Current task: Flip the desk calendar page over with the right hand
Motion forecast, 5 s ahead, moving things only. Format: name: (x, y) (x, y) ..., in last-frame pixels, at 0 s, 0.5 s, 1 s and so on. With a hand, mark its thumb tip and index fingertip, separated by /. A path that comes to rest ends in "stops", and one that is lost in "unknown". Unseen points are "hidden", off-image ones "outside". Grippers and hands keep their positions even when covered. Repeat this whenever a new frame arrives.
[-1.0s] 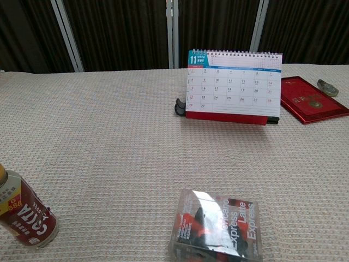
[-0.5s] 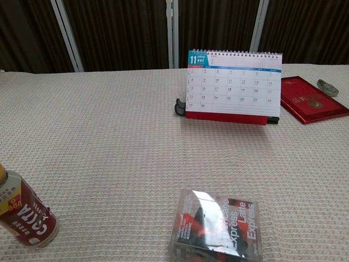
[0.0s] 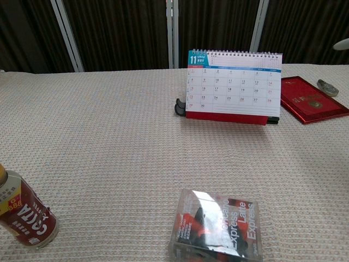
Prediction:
red spiral-bound desk calendar: (234, 87) (234, 87) (234, 87) (233, 87) (232, 86) (227, 85) (222, 83) (220, 83) (220, 87) stops
white November calendar page: (234, 83) (234, 83) (234, 83) (233, 83) (231, 81) (225, 78) (218, 64) (216, 32) (225, 25) (224, 32) hidden
black plastic holder: (227, 112) (227, 112) (227, 112) (227, 112) (226, 112) (222, 111) (218, 109) (216, 108) stops
right five-fingered robot hand: (334, 47)/(348, 74) (265, 89)/(286, 114) (256, 106)/(272, 124) (258, 108)/(274, 112) (255, 105)/(269, 109) (243, 101)/(256, 107) (225, 88)/(237, 93) (218, 57)/(232, 61) (232, 0)/(227, 15) (239, 7)/(237, 21) (249, 26)/(251, 38)

